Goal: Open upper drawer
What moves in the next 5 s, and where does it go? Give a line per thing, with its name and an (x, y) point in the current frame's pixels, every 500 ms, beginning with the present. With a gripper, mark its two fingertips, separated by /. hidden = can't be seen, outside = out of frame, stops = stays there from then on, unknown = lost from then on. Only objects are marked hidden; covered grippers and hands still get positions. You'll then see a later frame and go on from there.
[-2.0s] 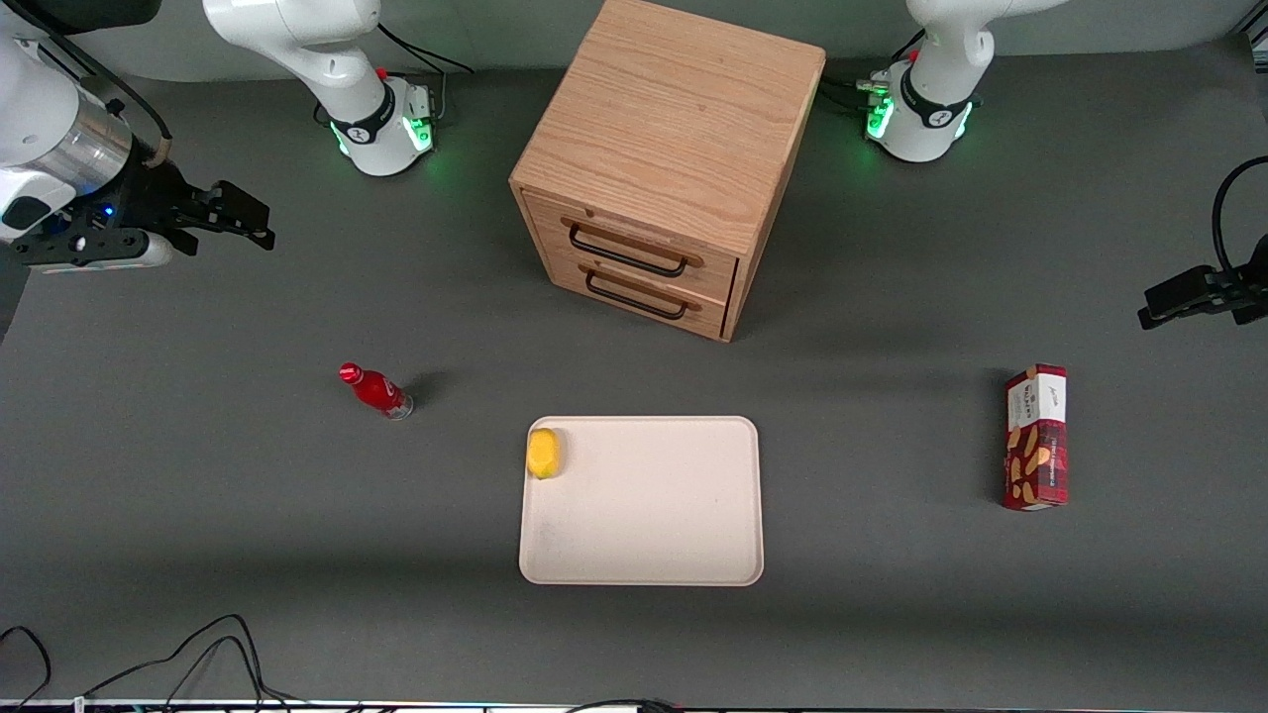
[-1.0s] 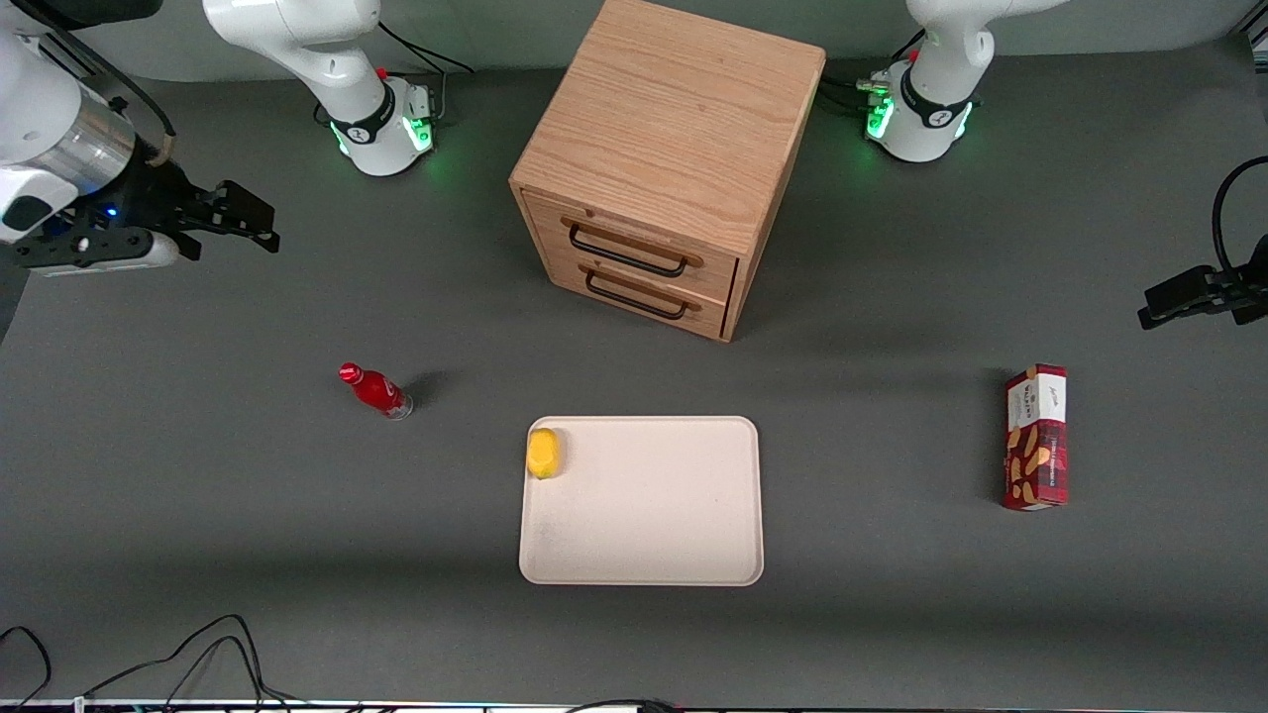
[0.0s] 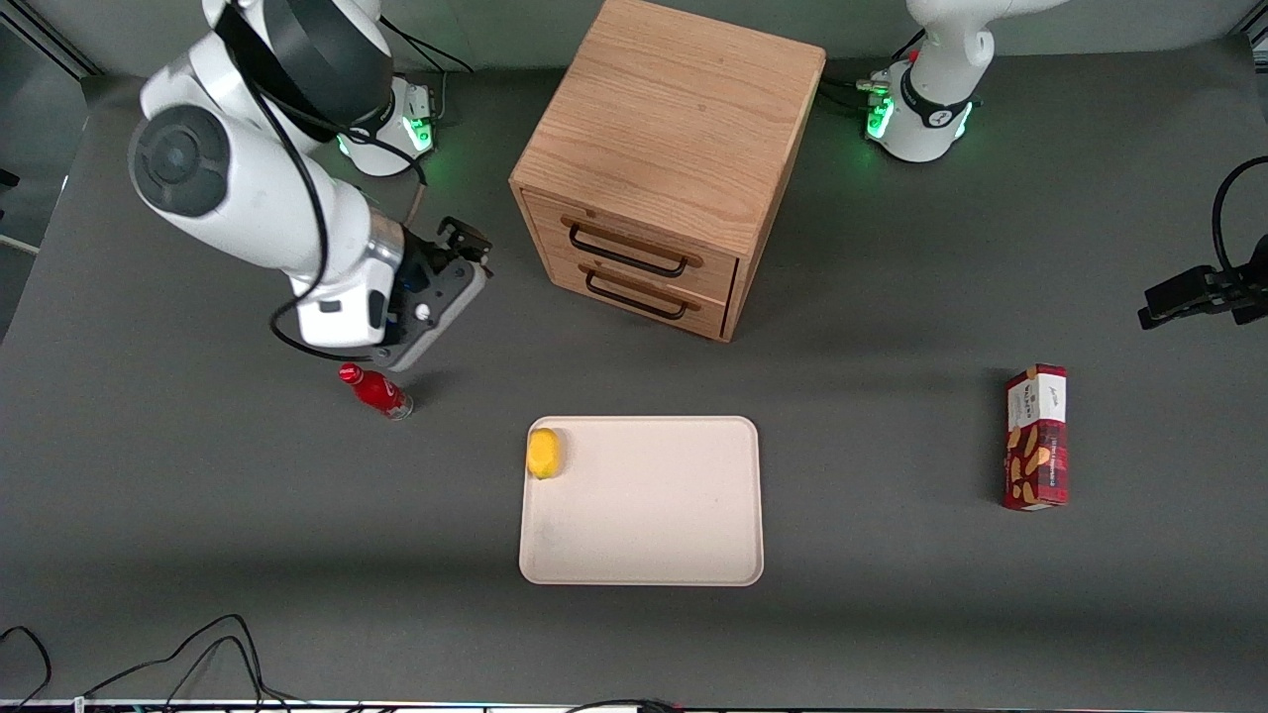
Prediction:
gripper: (435, 328)/(486, 274) (522, 323)/(557, 263) (583, 305)/(608, 244) (605, 300)/(622, 238) (606, 306)/(623, 246) (605, 311)/(621, 251) (608, 316)/(624, 256) (612, 318)/(627, 259) (613, 321)/(628, 263) (609, 331)/(625, 273) (608, 336)/(624, 278)

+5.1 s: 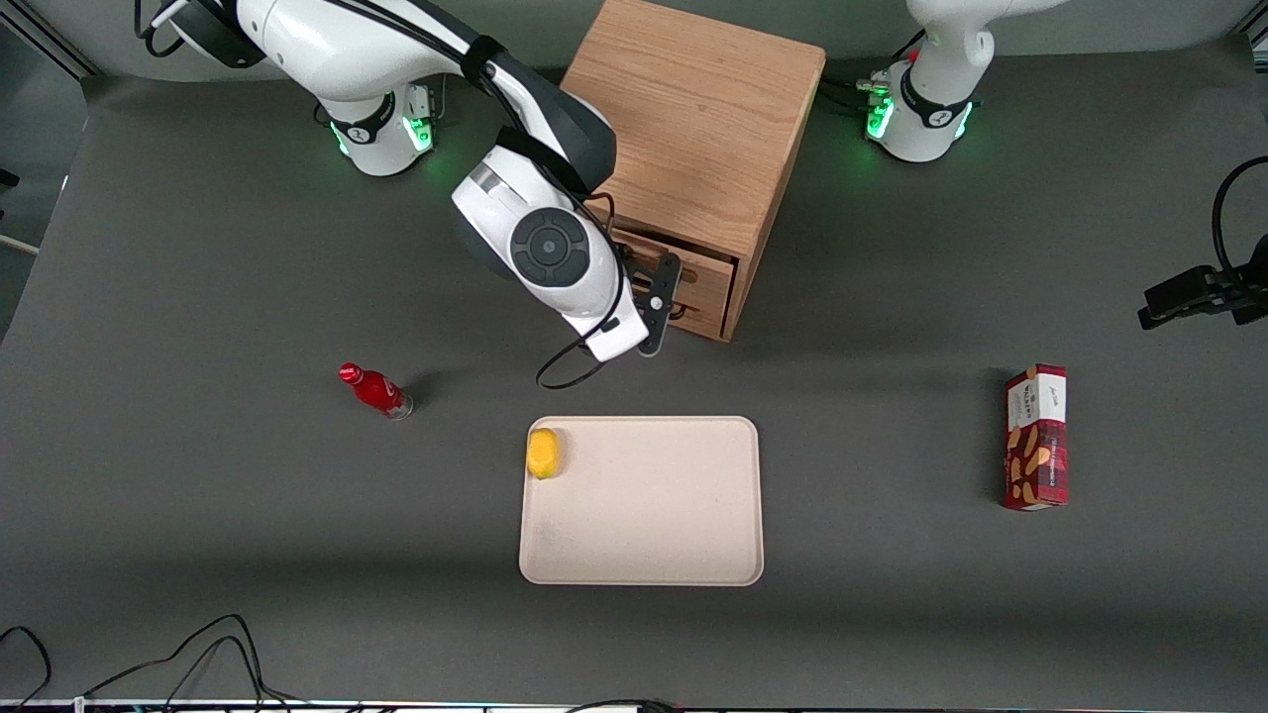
wooden drawer with black handle: (658, 196) (654, 207) (649, 219) (644, 230) (640, 238) (635, 247) (630, 256) (624, 267) (616, 277) (608, 289) (601, 298)
gripper: (608, 336)/(624, 278) (607, 348)/(623, 289) (604, 359)/(619, 300) (600, 367)/(616, 308) (594, 380)/(610, 321) (589, 390)/(604, 330) (582, 401)/(598, 341) (574, 415)/(591, 354) (567, 423)/(585, 362) (553, 438)/(572, 377) (543, 445)/(562, 384)

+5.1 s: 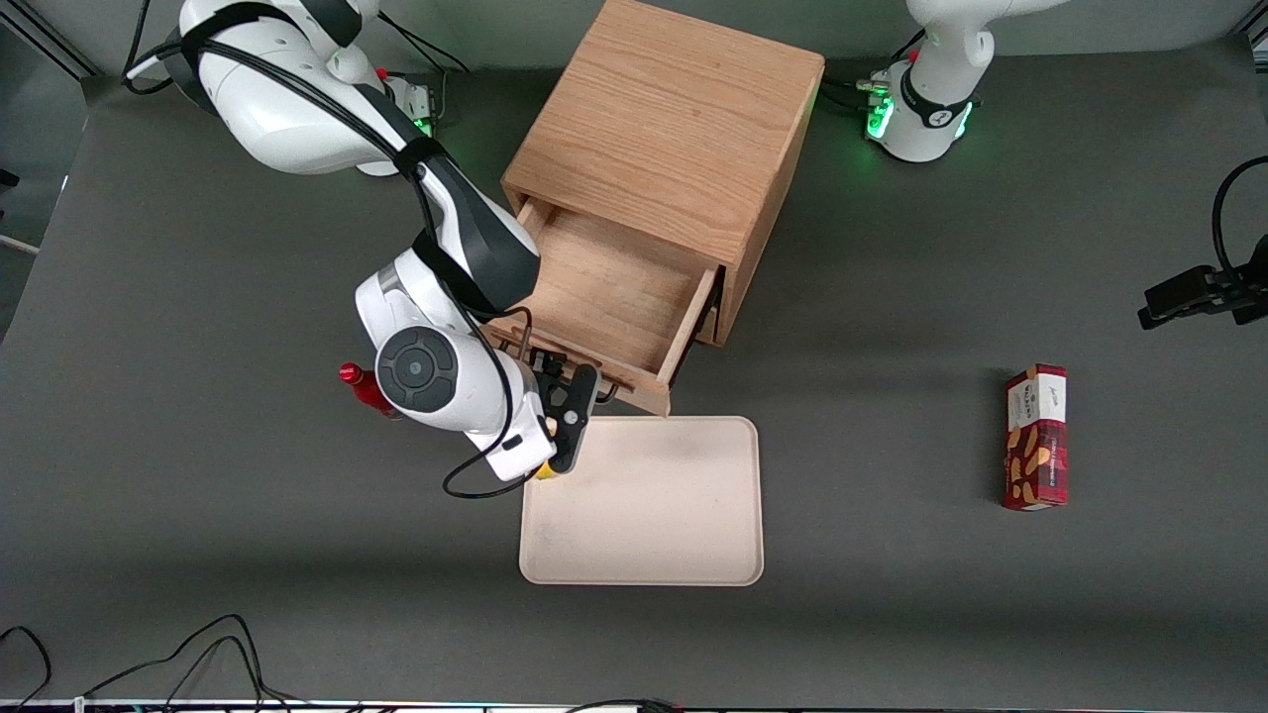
gripper: (543, 445)/(562, 384) (544, 445)/(562, 384) (537, 449)/(556, 388) (523, 456)/(543, 395) (519, 456)/(539, 394) (511, 455)/(532, 391) (455, 433)/(482, 363) (311, 380)/(355, 316) (219, 309)/(292, 280) (172, 274)/(248, 265) unknown

